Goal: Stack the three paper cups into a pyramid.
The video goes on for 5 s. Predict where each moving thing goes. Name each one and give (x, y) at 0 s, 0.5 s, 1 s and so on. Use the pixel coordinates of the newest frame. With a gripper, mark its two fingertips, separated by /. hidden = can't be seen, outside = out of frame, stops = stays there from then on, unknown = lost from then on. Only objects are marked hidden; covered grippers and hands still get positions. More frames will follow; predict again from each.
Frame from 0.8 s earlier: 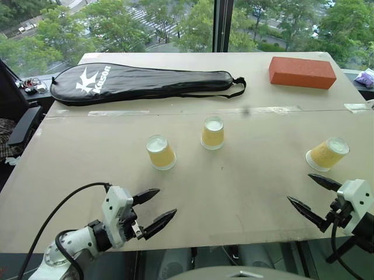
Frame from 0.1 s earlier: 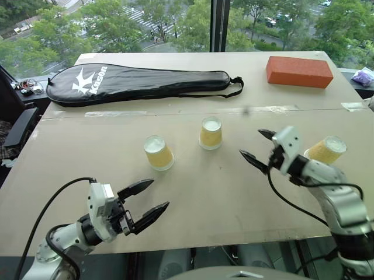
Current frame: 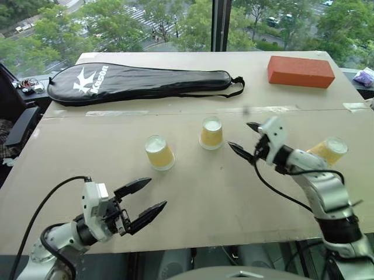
yellow paper cup: (212, 133) (212, 132) (241, 136) (247, 142) (246, 144) (249, 145) (251, 145) stops
yellow paper cup: (159, 153) (159, 153) (156, 154) (154, 155) (157, 153) (168, 149) (178, 145) (215, 146) (227, 146) stops
left gripper: (152, 178)/(167, 201) (146, 185)/(161, 209) (150, 180)/(166, 204) (153, 176)/(168, 200) (139, 164)/(158, 182) (156, 150)/(173, 163) (173, 136)/(188, 144) (212, 136)/(225, 147) (224, 137)/(237, 148) (216, 134)/(228, 151) (209, 143)/(219, 169)
right gripper: (246, 123)/(227, 142) (217, 118)/(203, 131) (246, 124)/(232, 135) (253, 132)/(239, 142) (255, 123)/(238, 146) (265, 138)/(248, 165) (275, 153)/(258, 184) (291, 161)/(270, 190) (297, 164)/(275, 192) (326, 149)/(296, 169) (347, 140)/(318, 147)

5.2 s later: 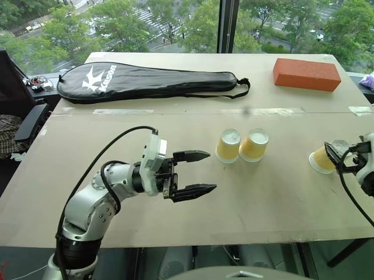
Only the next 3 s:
yellow paper cup: (254, 145) (253, 145) (250, 144) (245, 142) stops
yellow paper cup: (228, 146) (227, 146) (225, 146) (221, 146) stops
yellow paper cup: (330, 157) (333, 156) (302, 142) (253, 124) (250, 117) (244, 122) (245, 122)
left gripper: (210, 155)/(217, 186) (213, 166)/(215, 203) (195, 168)/(201, 201) (169, 173)/(179, 198) (169, 173)/(179, 198) (168, 171)/(180, 195) (167, 169)/(180, 192)
right gripper: (346, 143)/(324, 142) (343, 145)/(329, 147) (310, 129)/(297, 137) (261, 105)/(247, 123) (256, 97)/(243, 117) (247, 102)/(237, 123) (251, 98)/(238, 127)

